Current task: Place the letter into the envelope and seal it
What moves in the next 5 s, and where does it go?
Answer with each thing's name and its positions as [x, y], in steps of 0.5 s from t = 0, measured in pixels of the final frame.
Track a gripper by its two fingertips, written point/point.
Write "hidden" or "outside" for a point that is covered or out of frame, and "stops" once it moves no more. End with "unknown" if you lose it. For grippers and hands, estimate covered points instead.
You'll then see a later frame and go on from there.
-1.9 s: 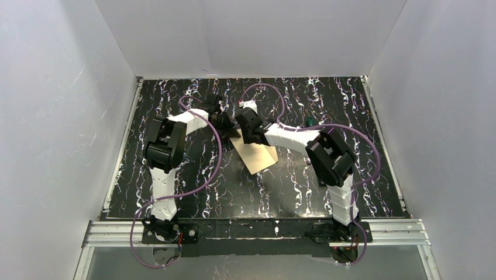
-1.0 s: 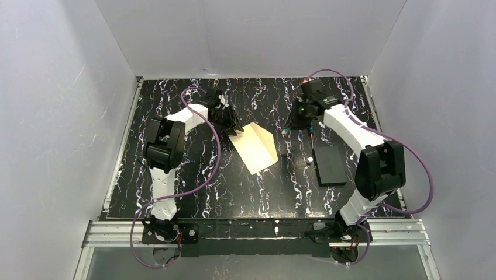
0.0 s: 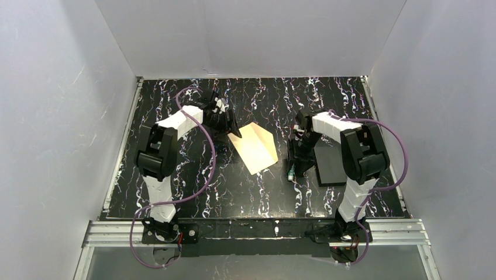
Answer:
green and white glue stick: [291, 171] [284, 169] stops
robot's left gripper: [229, 142]/[241, 137] [231, 145]/[236, 143] [233, 149]/[236, 148] [235, 149]/[238, 147] [236, 149]/[238, 147] [235, 145]/[237, 144] [244, 132]/[244, 131] [246, 142]/[247, 141] stops
robot's right gripper: [288, 171]/[299, 173] [287, 141]/[289, 141] [274, 136]/[276, 136] [260, 140]/[262, 141] [255, 144]/[258, 144] [254, 148]/[260, 145] [255, 148]/[256, 148] [254, 149]/[255, 149] [260, 159]/[261, 158] [255, 152]/[256, 152] [253, 148]/[254, 148]

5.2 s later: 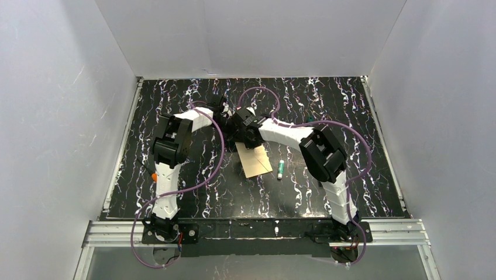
green and white glue stick: [281, 169] [281, 169] [281, 169] [281, 169] [281, 169] [282, 169] [274, 162] [254, 142] [247, 132] [246, 129] [242, 129]
robot's left gripper: [247, 142]/[247, 142] [246, 142]/[246, 142] [245, 141]/[245, 141] [235, 131]/[241, 127] [195, 110]/[217, 105] [190, 117]/[212, 112] [225, 138]/[239, 130] [244, 143]/[252, 133] [246, 124]/[249, 121] stops
robot's right gripper: [253, 147]/[254, 147] [253, 148]/[254, 148] [261, 160]/[263, 159] [276, 142]/[290, 142] [279, 166]/[293, 167] [279, 169]/[285, 169] [275, 162]/[277, 161] [252, 143]/[254, 142] [244, 124]/[247, 124] [243, 127]/[245, 127] [242, 127]/[244, 127]

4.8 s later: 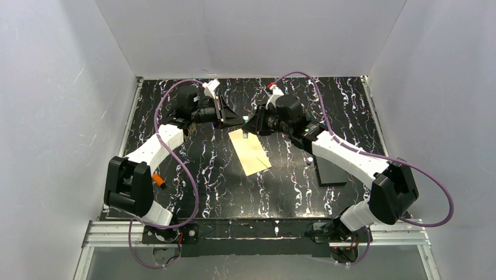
green and white glue stick: [246, 127] [235, 134] [238, 129] [244, 119] [242, 119] [241, 120] stops
robot's left gripper: [245, 122]/[246, 121] [248, 123]/[249, 122] [244, 122]/[249, 117] [229, 123]/[238, 117] [238, 127]/[242, 124] [242, 128]/[243, 127] [240, 134]/[241, 134] [239, 135]/[240, 134] [240, 132]/[241, 132] [239, 127]/[244, 126] [244, 126]/[245, 126]
robot's right gripper: [243, 127]/[245, 127] [234, 132]/[236, 132] [238, 127]/[240, 127] [243, 119]/[245, 120] [241, 117]/[242, 119] [238, 120]/[239, 121] [237, 113]/[246, 120] [238, 114]/[245, 120] [241, 116]/[244, 118] [240, 114]/[243, 116] [239, 113]/[241, 113]

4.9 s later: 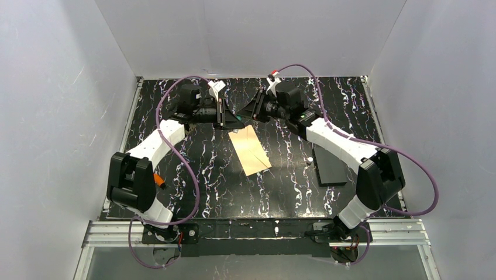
green and white glue stick: [238, 121] [239, 116] [235, 109] [234, 111] [233, 111] [239, 116] [237, 111] [232, 108] [230, 108] [233, 108] [240, 111]
robot's left gripper: [243, 126]/[245, 126] [244, 124]/[244, 125] [240, 116]/[242, 116] [238, 119]/[240, 120] [238, 119]/[240, 119] [245, 121]/[246, 122] [243, 118]/[243, 119] [235, 114]/[237, 115] [234, 115]/[236, 116] [234, 115]/[236, 115] [248, 116]/[248, 117]
robot's right gripper: [238, 113]/[241, 114] [240, 111]/[240, 110] [234, 98]/[243, 101] [232, 100]/[238, 103] [233, 105]/[234, 105] [240, 104]/[240, 104] [237, 90]/[244, 89] [227, 96]/[239, 100] [227, 96]/[236, 100] [229, 100]/[229, 100] [238, 98]/[239, 98]

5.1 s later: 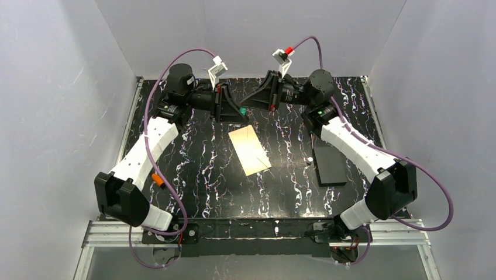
green and white glue stick: [243, 113] [245, 102] [244, 102] [243, 104] [243, 109] [243, 111] [235, 122] stops
robot's left gripper: [249, 119]/[248, 120] [250, 108]/[251, 109] [250, 106]/[251, 106] [247, 104]/[250, 104] [246, 104]/[247, 103] [249, 107]/[250, 106] [236, 120]/[239, 119] stops
robot's right gripper: [239, 102]/[239, 101] [242, 86]/[249, 87] [242, 87]/[247, 88] [241, 94]/[242, 94] [238, 94]/[239, 94] [240, 88]/[252, 94] [295, 136]/[311, 141] [300, 157]/[314, 164] [303, 153]/[313, 160] [305, 154]/[313, 159] [303, 151]/[314, 158]

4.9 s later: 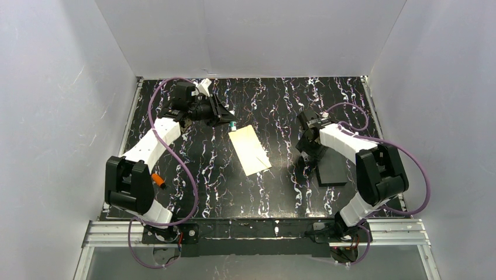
green and white glue stick: [233, 122] [232, 122] [231, 123] [230, 123] [230, 124] [231, 127] [233, 134] [235, 131] [235, 126] [237, 108] [237, 106]
small white cap: [304, 155] [300, 157] [297, 159] [296, 160] [296, 161] [295, 161] hidden hidden hidden hidden hidden
robot's left gripper: [233, 120]/[235, 118] [233, 120]/[235, 118] [232, 120]/[234, 119] [231, 122]/[233, 120] [231, 122]/[233, 120] [233, 121]/[235, 119] [237, 134]/[238, 129] [240, 132]/[240, 128] [239, 130]/[238, 126] [240, 111]/[239, 106] [240, 106]/[239, 102]
robot's right gripper: [303, 151]/[315, 158] [299, 148]/[309, 152] [295, 153]/[307, 151] [290, 160]/[296, 158] [292, 160]/[298, 158] [291, 154]/[294, 154] [258, 114]/[261, 113] [235, 113]/[237, 112] [246, 100]/[249, 100] [247, 93]/[250, 93] [249, 93]/[251, 93]

